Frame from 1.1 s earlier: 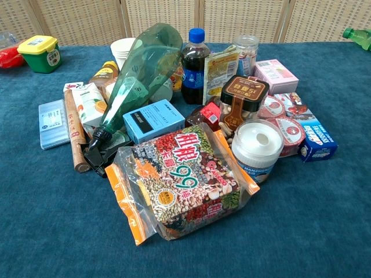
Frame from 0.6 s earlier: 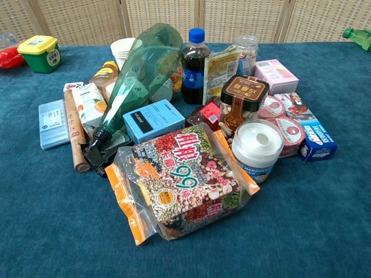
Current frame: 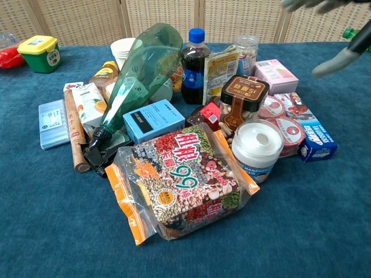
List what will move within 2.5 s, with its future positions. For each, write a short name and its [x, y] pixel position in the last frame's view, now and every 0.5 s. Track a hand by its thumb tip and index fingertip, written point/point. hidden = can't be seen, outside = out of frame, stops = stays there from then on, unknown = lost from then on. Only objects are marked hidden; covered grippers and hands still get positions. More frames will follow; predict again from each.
nut jar with brown lid: [242, 110] [242, 110] [242, 110] [242, 110] [241, 109] [240, 101]
five-fingered robot hand: [313, 74]/[283, 5] [287, 103]/[250, 42] [267, 111]/[232, 51] [253, 116]/[220, 59] [246, 115]/[217, 67] [245, 106]/[224, 69]

